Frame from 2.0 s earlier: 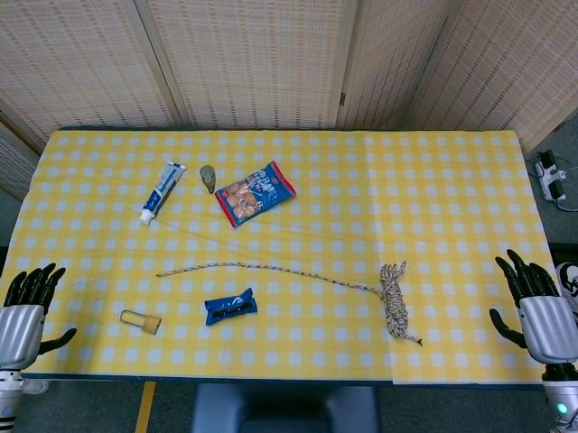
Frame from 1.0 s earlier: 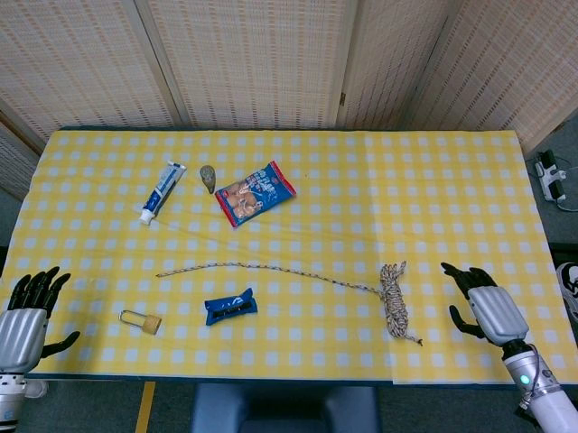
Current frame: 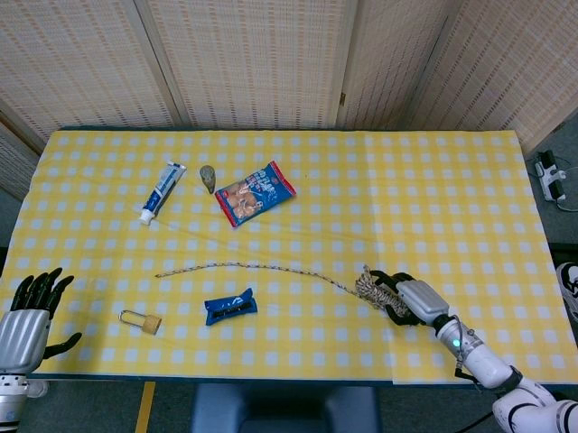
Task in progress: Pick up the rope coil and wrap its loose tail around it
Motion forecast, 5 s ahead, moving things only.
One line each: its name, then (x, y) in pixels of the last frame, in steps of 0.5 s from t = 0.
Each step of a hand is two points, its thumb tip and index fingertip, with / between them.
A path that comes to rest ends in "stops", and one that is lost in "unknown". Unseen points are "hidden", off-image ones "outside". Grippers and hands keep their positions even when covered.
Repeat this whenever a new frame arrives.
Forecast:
speckled rope coil with tail: (381, 295) (374, 302) (373, 302) (373, 302) (373, 302) (373, 302) (374, 296) (375, 276) (370, 264) stops
left robot hand: (80, 334)/(73, 276) (79, 335)/(71, 278) (80, 337)/(72, 280) (77, 338)/(69, 282) (75, 339)/(66, 283) (76, 340)/(67, 284) (85, 332)/(80, 278) (122, 305)/(125, 265) (163, 282)/(167, 260) (175, 281)/(179, 263) (172, 277)/(174, 265)
right robot hand: (387, 307)/(376, 282) (377, 309)/(364, 279) (396, 312)/(378, 272) (395, 313)/(378, 282) (389, 313)/(375, 287) (389, 311)/(377, 289) (386, 303)/(380, 285) (388, 284)/(382, 267) (384, 274)/(379, 255) stops

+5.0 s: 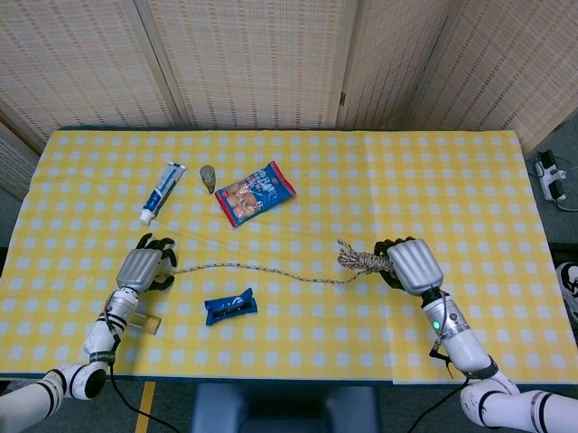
speckled rope coil with tail: (368, 262) (369, 262) (368, 263) (371, 262) (352, 273) (301, 299) (277, 290) (270, 266) (291, 225) (318, 206) (330, 214)
left robot hand: (172, 277)/(174, 265) (172, 274)/(174, 267) (172, 272)/(173, 268) (173, 271)/(174, 266) (176, 250)/(178, 246) (212, 232)/(215, 226) (251, 240)/(255, 236) (254, 267)/(259, 263) (220, 284)/(225, 280) (185, 277)/(188, 272) (175, 262)/(177, 257)
right robot hand: (380, 272)/(377, 253) (381, 272)/(377, 253) (381, 273)/(377, 255) (383, 272)/(380, 253) (364, 283)/(359, 263) (313, 307)/(303, 287) (286, 299)/(280, 279) (277, 278)/(278, 256) (294, 241)/(299, 216) (321, 227)/(329, 200) (333, 233)/(340, 205)

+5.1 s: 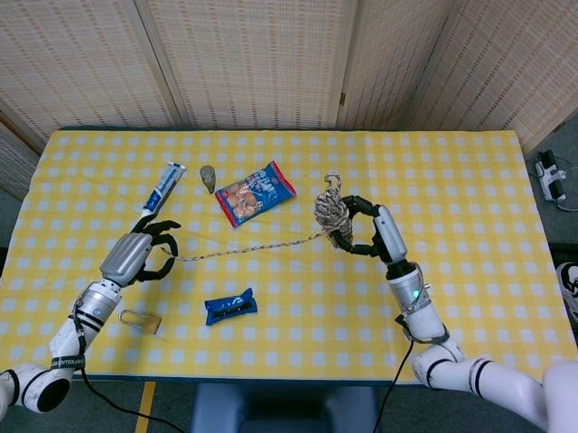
speckled rope coil with tail: (332, 216) (343, 225) (331, 246) (298, 281) (275, 300) (270, 293) (273, 268) (295, 237) (316, 230) (323, 233) (322, 237)
left robot hand: (172, 259)/(175, 253) (175, 255)/(178, 250) (182, 249)/(185, 243) (206, 241)/(210, 236) (245, 244)/(249, 240) (271, 258)/(275, 255) (279, 276)/(286, 273) (249, 280)/(254, 275) (211, 264)/(215, 259) (201, 263)/(208, 255) (179, 267)/(188, 235)
right robot hand: (335, 235)/(342, 207) (347, 245)/(352, 214) (338, 263)/(338, 234) (309, 293)/(303, 267) (286, 311)/(280, 288) (280, 309)/(275, 283) (285, 290)/(281, 261) (298, 260)/(304, 232) (315, 252)/(325, 224) (321, 254)/(331, 224) (327, 259)/(329, 229)

